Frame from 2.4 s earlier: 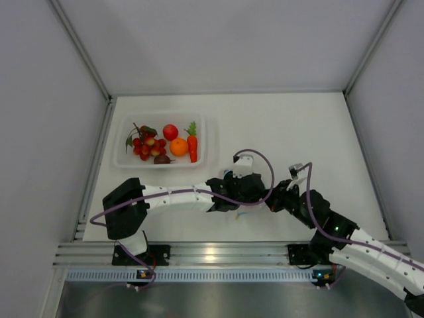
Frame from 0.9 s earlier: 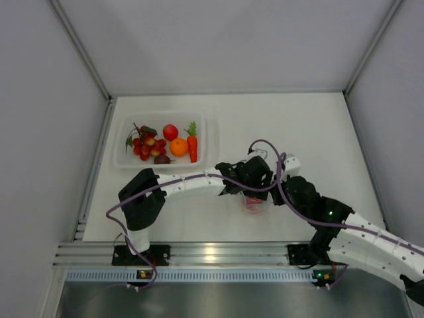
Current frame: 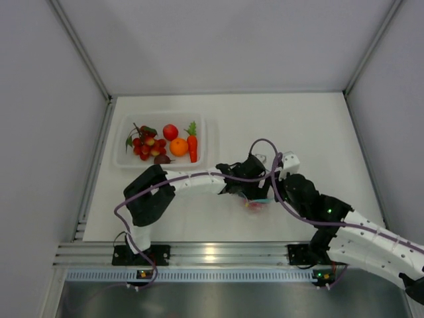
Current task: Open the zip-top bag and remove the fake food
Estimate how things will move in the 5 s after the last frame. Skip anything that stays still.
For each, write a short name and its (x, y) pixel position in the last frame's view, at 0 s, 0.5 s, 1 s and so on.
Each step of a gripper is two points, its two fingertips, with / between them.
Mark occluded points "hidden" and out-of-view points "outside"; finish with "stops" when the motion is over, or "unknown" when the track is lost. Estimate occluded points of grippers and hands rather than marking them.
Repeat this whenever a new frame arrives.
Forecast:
clear zip-top bag with blue seal: (256, 195) (252, 188) (248, 182) (242, 180) (239, 183) (242, 182) (248, 174) (254, 180) (260, 187) (253, 193) (244, 200)
red fake food piece: (254, 203) hidden hidden hidden hidden hidden hidden hidden hidden hidden (247, 212)
robot's left gripper: (245, 196)/(265, 203) (247, 202)/(265, 209) (239, 188)/(259, 193) (229, 178)/(249, 182) (226, 185)/(248, 190) (234, 185)/(255, 192) (236, 172)/(257, 181) (244, 184)/(264, 195) (254, 191)/(270, 201) (254, 193)/(269, 203) (252, 196)/(255, 198)
robot's right gripper: (271, 182)/(271, 182) (267, 176)/(267, 176) (264, 176)/(264, 176) (259, 180)/(259, 180) (260, 193)/(260, 193) (260, 187)/(260, 187) (265, 182)/(265, 182) (273, 190)/(273, 190) (278, 180)/(278, 180) (277, 172)/(277, 172) (265, 178)/(265, 178)

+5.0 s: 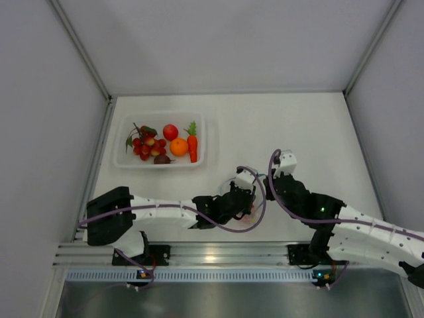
clear zip-top bag with blue seal: (243, 200) (245, 193) (246, 186) (257, 197) (264, 201) (270, 201) (270, 204) (265, 209) (264, 209) (253, 204) (250, 204)
red fake food piece: (247, 212) (250, 202) (252, 192) (261, 209) (270, 212) (278, 207) (280, 207) (276, 212) (276, 213) (268, 209) (266, 208)
robot's left gripper: (251, 195)/(255, 196) (245, 189)/(250, 191) (242, 182)/(248, 184) (251, 204)/(253, 205) (248, 205)/(258, 207) (262, 209)/(275, 213) (258, 209)/(276, 212) (255, 215)/(270, 217) (260, 218)/(276, 220) (248, 206)/(265, 208) (231, 205)/(250, 209)
robot's right gripper: (264, 180)/(264, 180) (265, 182)/(265, 182) (261, 159)/(261, 159) (261, 171)/(261, 171) (269, 180)/(269, 180) (266, 180)/(266, 180) (260, 180)/(260, 180) (257, 186)/(257, 186) (261, 190)/(261, 190) (250, 188)/(250, 188) (240, 186)/(240, 186)

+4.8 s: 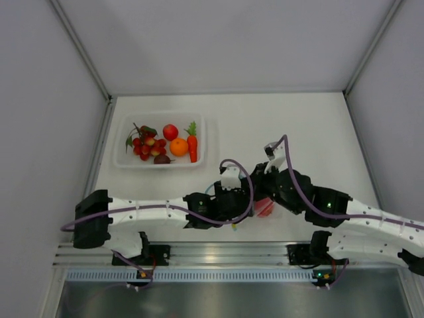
clear zip-top bag with blue seal: (246, 201) (256, 207) (258, 210) (248, 201) (249, 195) (253, 196) (254, 197) (255, 199) (256, 201) (256, 204) (254, 210)
red fake food piece: (263, 206) (271, 211) (272, 213) (255, 206) (252, 202) hidden hidden hidden hidden (249, 216) (247, 222)
robot's left gripper: (235, 200)/(254, 203) (238, 209)/(258, 214) (241, 204)/(256, 208) (238, 202)/(240, 202) (240, 202)/(249, 205) (246, 203)/(258, 208) (242, 196)/(258, 201) (244, 194)/(258, 198) (244, 197)/(260, 201) (242, 203)/(261, 210) (242, 212)/(260, 221)
robot's right gripper: (237, 181)/(237, 181) (252, 189)/(252, 189) (253, 187)/(253, 187) (249, 182)/(249, 182) (264, 180)/(264, 180) (270, 184)/(270, 184) (268, 188)/(268, 188) (267, 192)/(267, 192) (269, 195)/(269, 195) (272, 196)/(272, 196) (275, 195)/(275, 195)

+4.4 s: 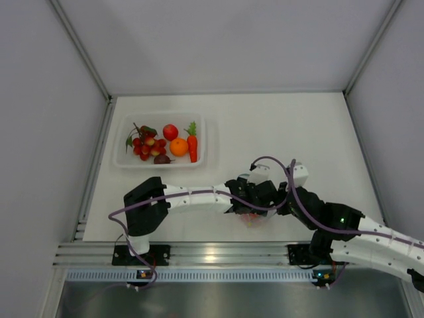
clear zip-top bag with blue seal: (256, 203) (255, 208) (254, 213) (248, 205) (238, 200) (235, 200) (230, 206) (222, 206) (216, 202) stops
red fake food piece: (250, 215) (247, 220) (245, 225) (241, 217) (237, 210) (238, 209) (233, 207) (225, 202) (220, 199) hidden hidden
robot's left gripper: (243, 202)/(262, 208) (242, 208)/(260, 217) (242, 217)/(258, 225) (236, 201)/(253, 207) (224, 186)/(242, 187) (234, 196)/(250, 200) (235, 201)/(250, 209) (226, 193)/(240, 202) (218, 192)/(234, 196) (214, 190)/(234, 194) (218, 192)/(227, 192)
robot's right gripper: (272, 196)/(272, 196) (274, 195)/(274, 195) (277, 195)/(277, 195) (267, 191)/(267, 191) (251, 198)/(251, 198) (255, 200)/(255, 200) (251, 197)/(251, 197) (244, 201)/(244, 201) stops

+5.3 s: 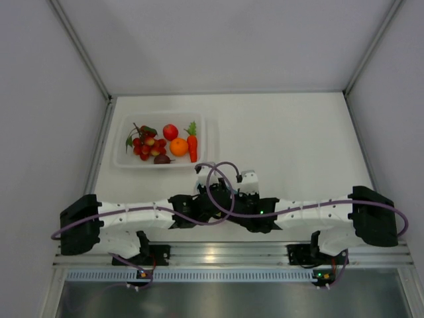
clear zip-top bag with blue seal: (218, 197) (226, 194) (232, 194) (235, 196) (242, 191) (243, 192) (234, 202) (222, 208) (229, 207) (236, 205) (237, 201)
red fake food piece: hidden (229, 207) (235, 204) (236, 205) (253, 191) (257, 186) hidden hidden hidden (255, 201) hidden
robot's left gripper: (221, 193)/(229, 192) (225, 194)/(238, 195) (238, 196)/(247, 200) (224, 187)/(230, 188) (225, 200)/(225, 200) (223, 213)/(223, 213) (219, 212)/(222, 212) (218, 207)/(222, 205) (220, 203)/(227, 200) (233, 201)/(240, 199) (241, 205)/(250, 202)
robot's right gripper: (245, 202)/(245, 202) (253, 186)/(253, 186) (243, 180)/(243, 180) (252, 183)/(252, 183) (239, 162)/(239, 162) (226, 171)/(226, 171) (214, 186)/(214, 186) (215, 186)/(215, 186) (221, 194)/(221, 194) (230, 199)/(230, 199) (237, 201)/(237, 201)

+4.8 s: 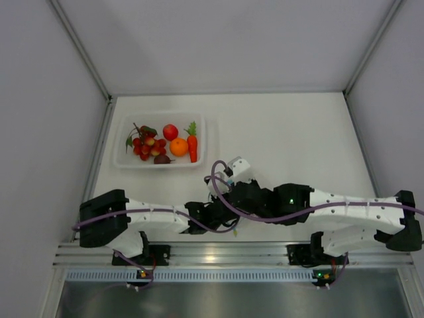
clear zip-top bag with blue seal: (238, 203) (234, 197) (229, 196) (232, 193) (238, 193) (239, 191) (250, 187) (247, 177) (250, 174) (257, 176) (258, 176)
red fake food piece: hidden (256, 205) (244, 201) (240, 199) hidden (238, 198) (255, 192) (241, 177) (242, 175) (255, 184) (256, 183)
robot's left gripper: (240, 205)/(250, 201) (240, 195)/(242, 194) (239, 193)/(239, 193) (240, 198)/(240, 198) (244, 196)/(250, 198) (221, 186)/(231, 187) (224, 188)/(224, 188) (234, 163)/(234, 163) (251, 181)/(251, 181) (257, 165)/(257, 165) (257, 161)/(257, 161)
robot's right gripper: (239, 197)/(239, 197) (232, 193)/(232, 193) (235, 193)/(235, 193) (245, 185)/(245, 185) (254, 179)/(254, 179) (258, 176)/(258, 176) (264, 173)/(264, 173) (259, 178)/(270, 177) (269, 184)/(274, 182) (250, 202)/(257, 194) (255, 186)/(262, 182)

